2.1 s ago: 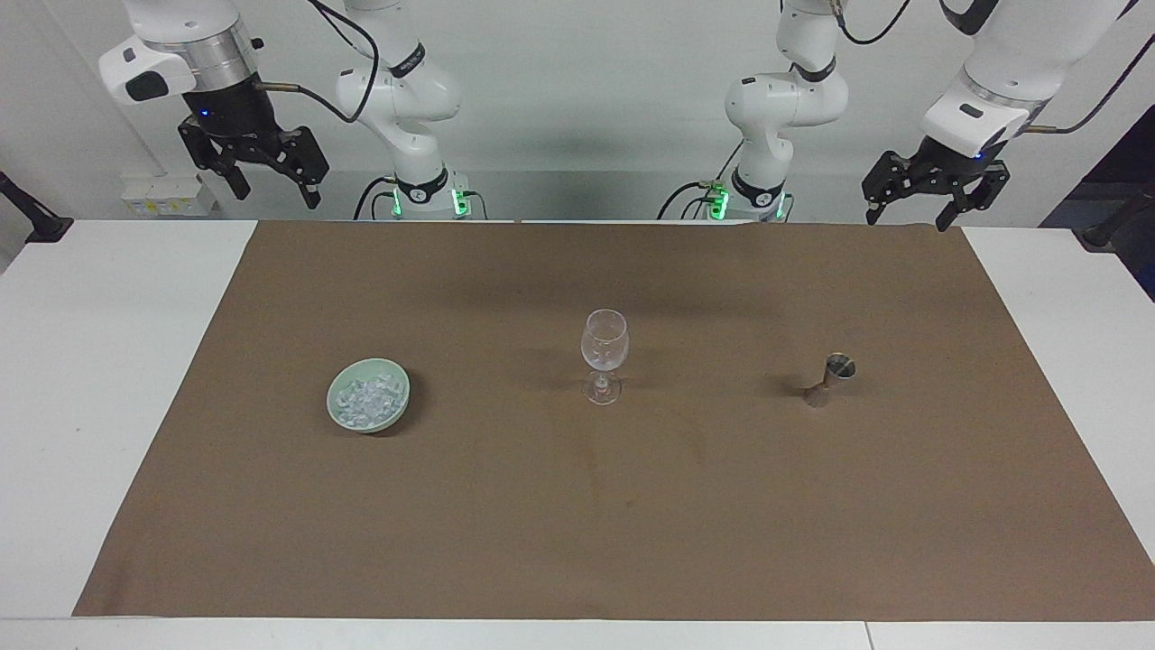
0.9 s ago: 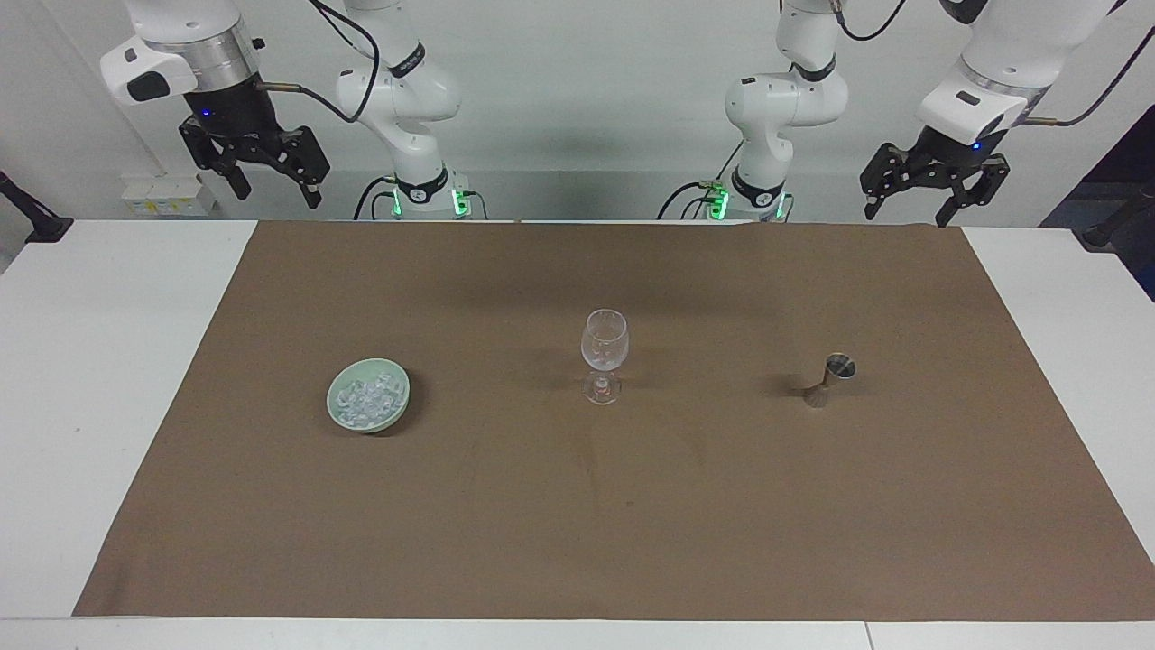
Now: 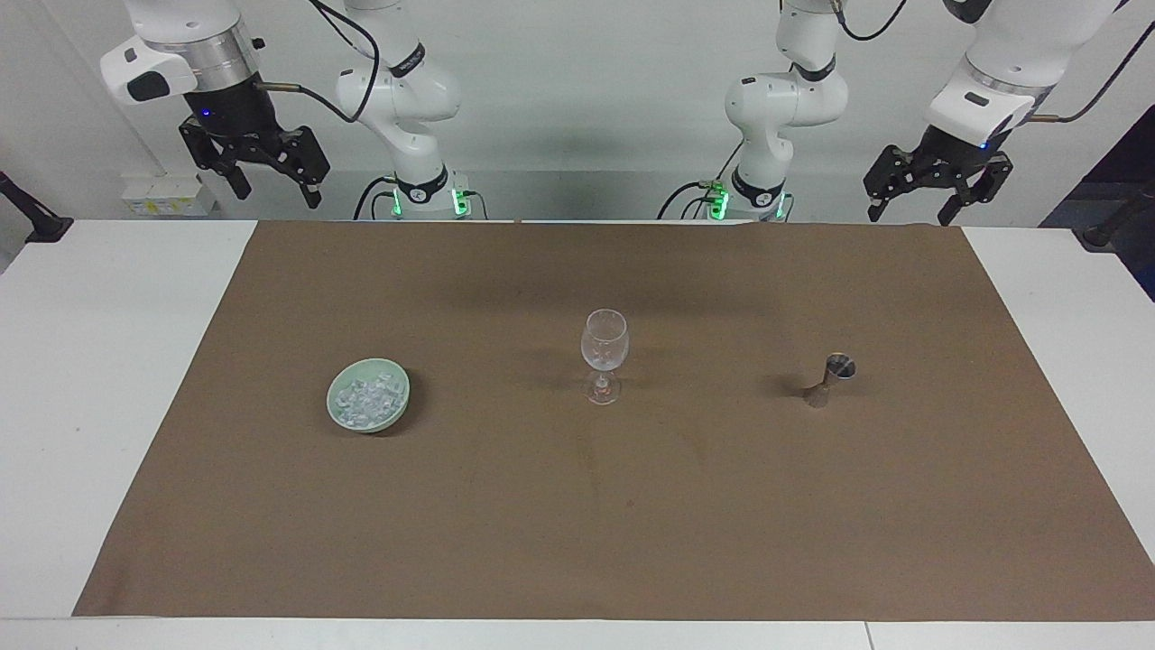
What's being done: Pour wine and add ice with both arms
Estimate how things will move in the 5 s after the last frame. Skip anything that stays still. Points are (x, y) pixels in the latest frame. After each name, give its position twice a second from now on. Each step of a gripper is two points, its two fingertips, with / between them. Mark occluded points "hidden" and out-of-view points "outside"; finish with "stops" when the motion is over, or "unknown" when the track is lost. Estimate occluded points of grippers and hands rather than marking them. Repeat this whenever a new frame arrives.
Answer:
right gripper: (873, 220)/(944, 224) (864, 228)/(931, 229) (867, 266)/(886, 250) (892, 294)/(891, 268) (902, 318)/(897, 278) (907, 341)/(895, 298) (911, 359)/(895, 314) (908, 358)/(896, 315) (907, 368)/(893, 325) (906, 386)/(887, 340) (892, 397)/(872, 350)

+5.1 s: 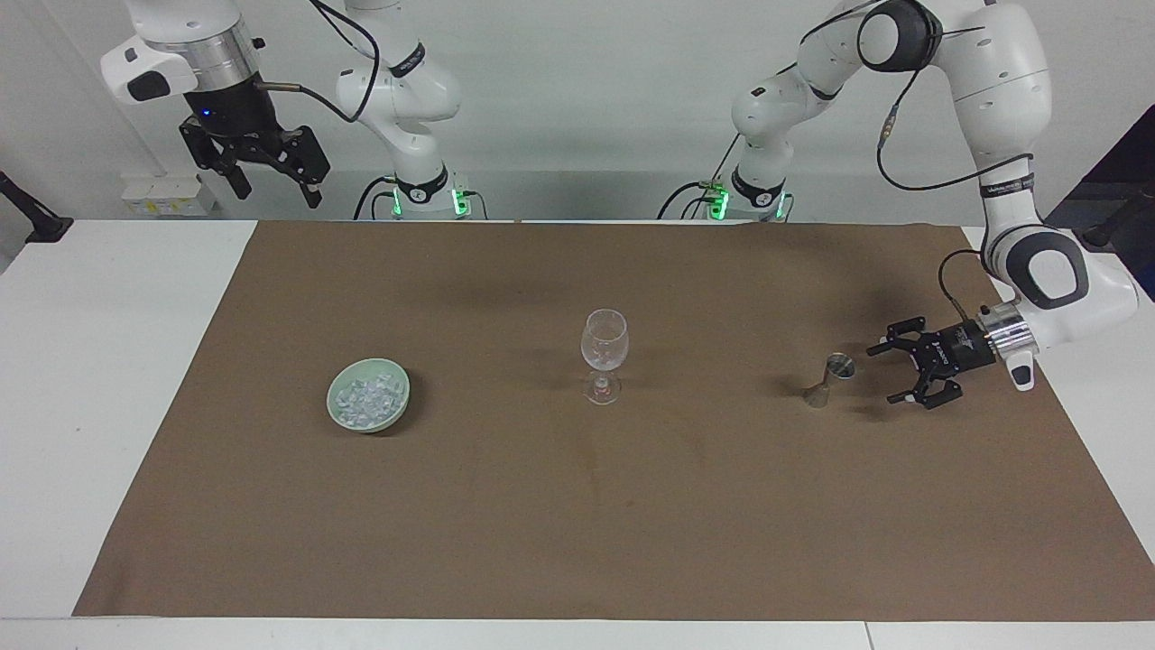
metal jigger: (830, 379) (830, 379) (830, 379) (830, 379) (830, 379) (829, 378) (826, 373) (822, 369) (825, 364) (810, 356) (758, 345)
right gripper: (888, 399)/(868, 352) (860, 400)/(840, 352) (836, 398)/(819, 351) (827, 397)/(812, 350) (822, 392)/(811, 357) (820, 389)/(810, 362) (813, 383)/(808, 370) (809, 380)/(807, 369) (811, 375)/(809, 364) (797, 369)/(794, 356) (746, 358)/(743, 345)

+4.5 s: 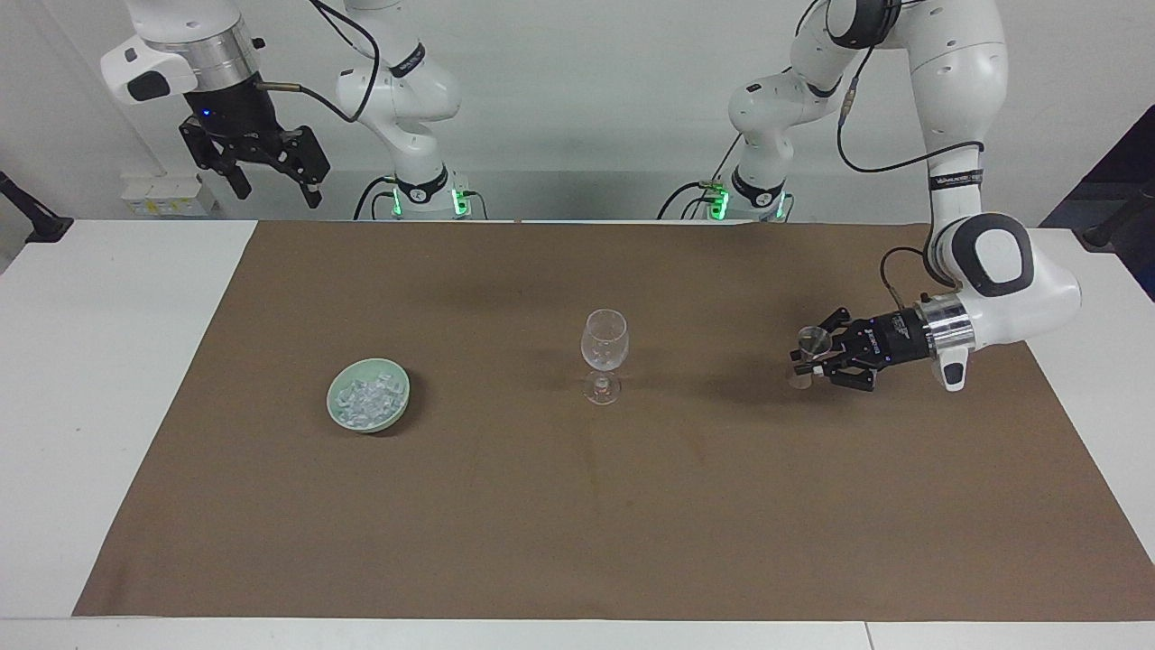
metal jigger: (808, 356) (754, 344) (700, 332) (677, 332) (659, 333) (643, 325) (637, 318) (640, 320) (644, 323) stops
right gripper: (796, 368)/(792, 356) (741, 357)/(738, 344) (688, 346)/(685, 333) (666, 347)/(664, 333) (649, 347)/(647, 333) (636, 340)/(633, 326) (630, 333)/(630, 320) (632, 334)/(632, 322) (635, 338)/(636, 325) stops

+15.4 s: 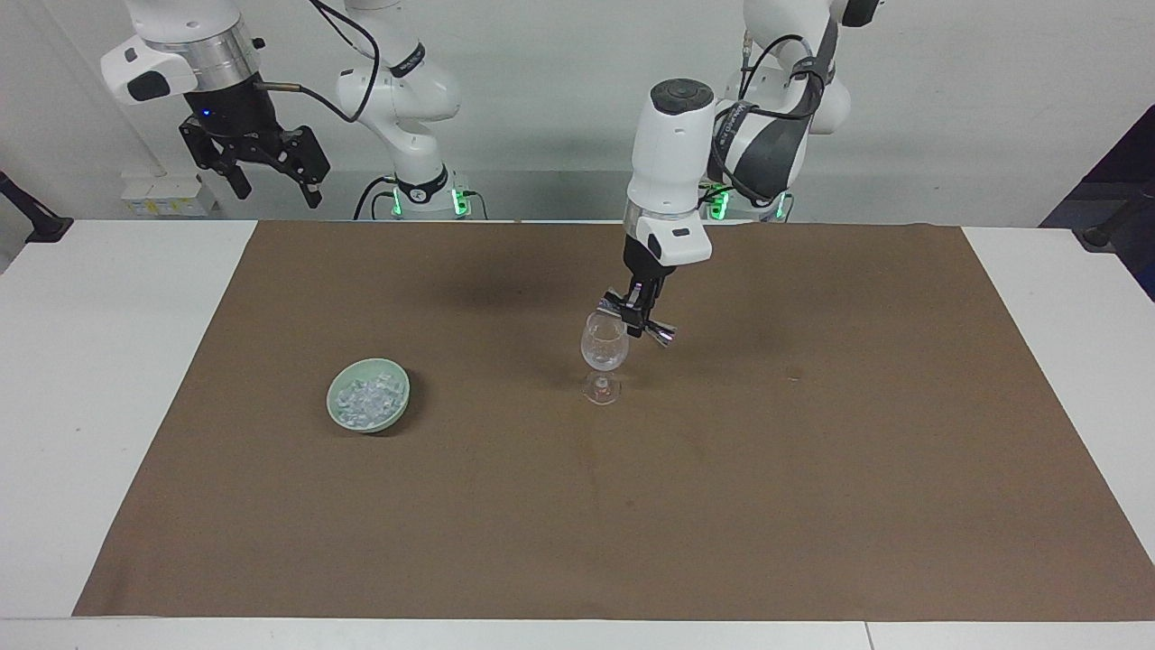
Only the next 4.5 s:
metal jigger: (635, 318) (639, 318) (641, 317) (643, 316) (642, 316) (639, 313) (652, 316) (678, 325) (726, 335) (811, 351)
left gripper: (244, 199)/(314, 208) (244, 199)/(314, 208) (244, 199)/(314, 208) (243, 200)/(313, 209) (238, 204)/(309, 213) (240, 206)/(311, 215) (245, 219)/(316, 229) (254, 241)/(324, 249) (275, 285)/(342, 291) (311, 360)/(373, 364)
right gripper: (635, 336)/(635, 318) (639, 334)/(639, 318) (641, 333)/(641, 317) (643, 332)/(643, 316) (642, 332)/(642, 316) (638, 330)/(639, 313) (649, 333)/(652, 316) (676, 341)/(678, 325) (721, 350)/(721, 334) (802, 364)/(799, 349)

